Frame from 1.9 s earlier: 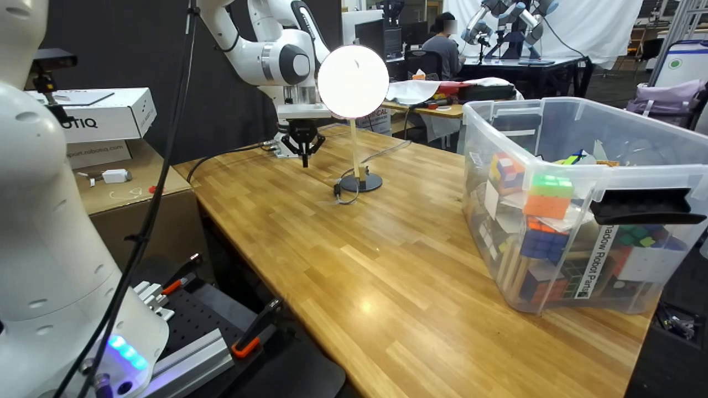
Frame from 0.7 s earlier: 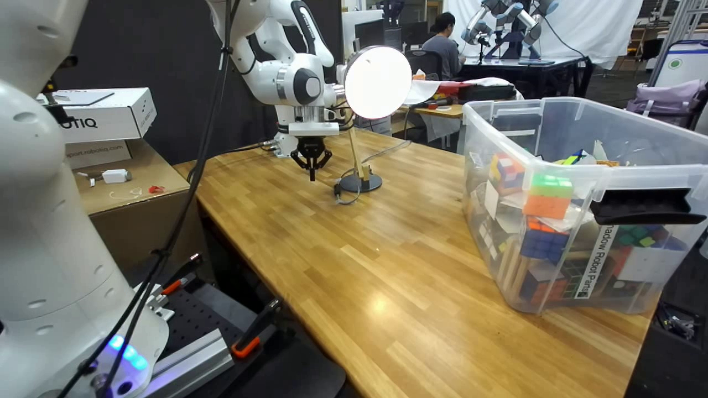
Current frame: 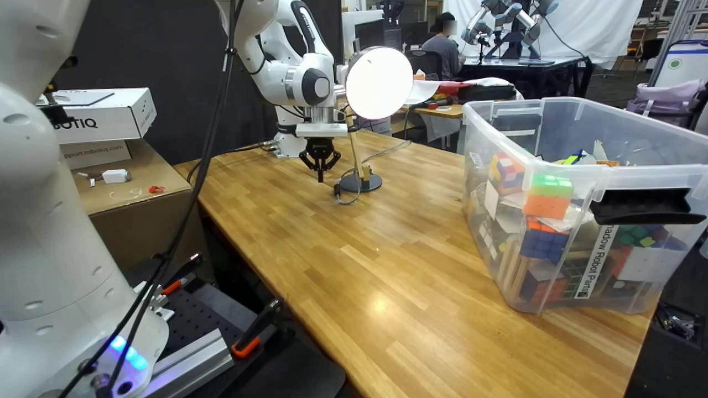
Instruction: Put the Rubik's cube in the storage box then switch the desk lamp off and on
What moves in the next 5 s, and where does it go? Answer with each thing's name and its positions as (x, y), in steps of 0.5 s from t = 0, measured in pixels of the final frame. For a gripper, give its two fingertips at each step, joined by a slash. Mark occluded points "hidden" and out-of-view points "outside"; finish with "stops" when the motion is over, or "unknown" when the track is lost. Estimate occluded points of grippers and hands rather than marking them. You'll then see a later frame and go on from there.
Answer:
grey desk lamp with wooden stem: (371, 108) (371, 108) (370, 108) (370, 108) (370, 108) (370, 108) (370, 108) (370, 108) (369, 108) (361, 108) (351, 108)
gripper: (321, 181)/(321, 181) (325, 179)/(324, 179) (328, 182)/(327, 182) (329, 184)/(329, 184) (331, 184)/(331, 184) (333, 182)/(332, 182) stops

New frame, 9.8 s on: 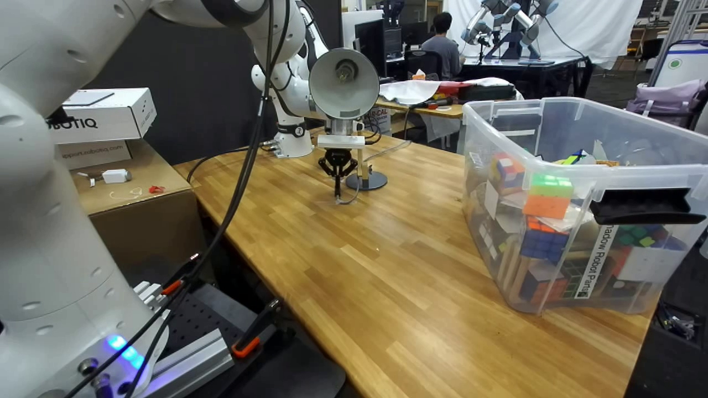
gripper: (338, 186)/(338, 186) (338, 186)/(338, 186) (340, 176)/(339, 176) (337, 174)/(336, 174) (323, 158)/(322, 158) (305, 163)/(305, 163) (298, 164)/(297, 164) (292, 171)/(292, 171) (295, 170)/(294, 170) (295, 170)/(294, 170) (303, 175)/(303, 175)

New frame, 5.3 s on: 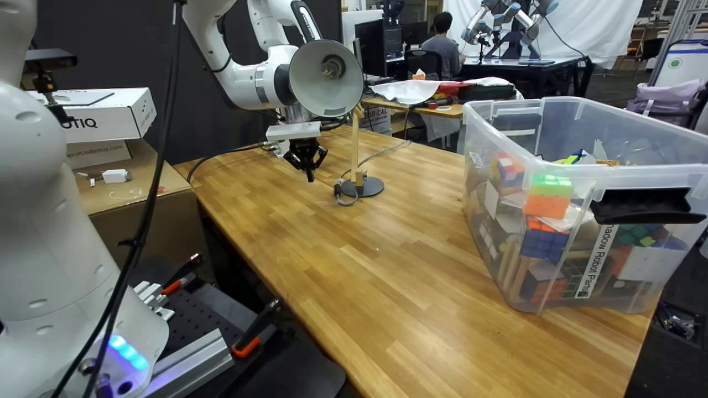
gripper: (312, 180)/(311, 180) (318, 180)/(318, 180) (326, 179)/(326, 179) (331, 181)/(331, 181) stops

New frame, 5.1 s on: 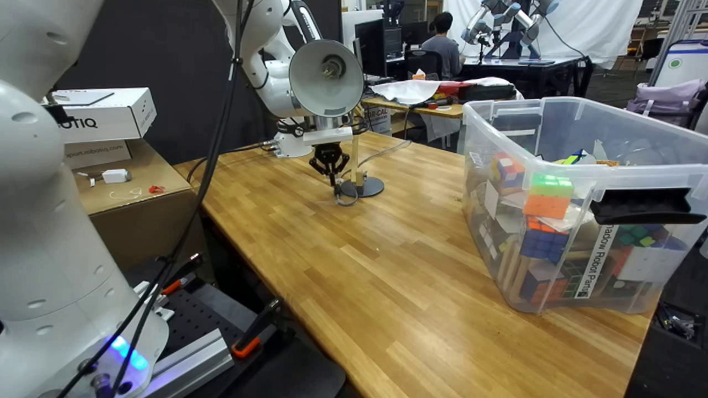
gripper: (333, 185)/(333, 185) (334, 184)/(334, 184) (333, 186)/(333, 186) (333, 189)/(333, 189) (335, 187)/(334, 187) (335, 188)/(334, 188) (337, 189)/(337, 189) (336, 188)/(336, 189) (330, 172)/(329, 172) (304, 159)/(304, 159) (278, 142)/(278, 142)

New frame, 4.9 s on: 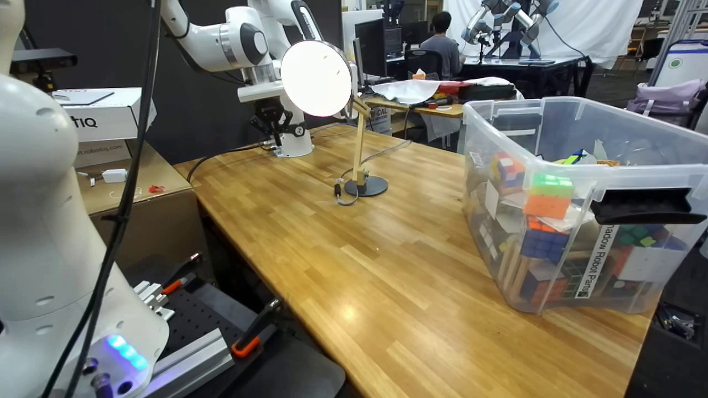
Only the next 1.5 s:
gripper: (280, 144)/(279, 145) (261, 136)/(260, 136) (236, 146)/(235, 146) (205, 167)/(204, 167)

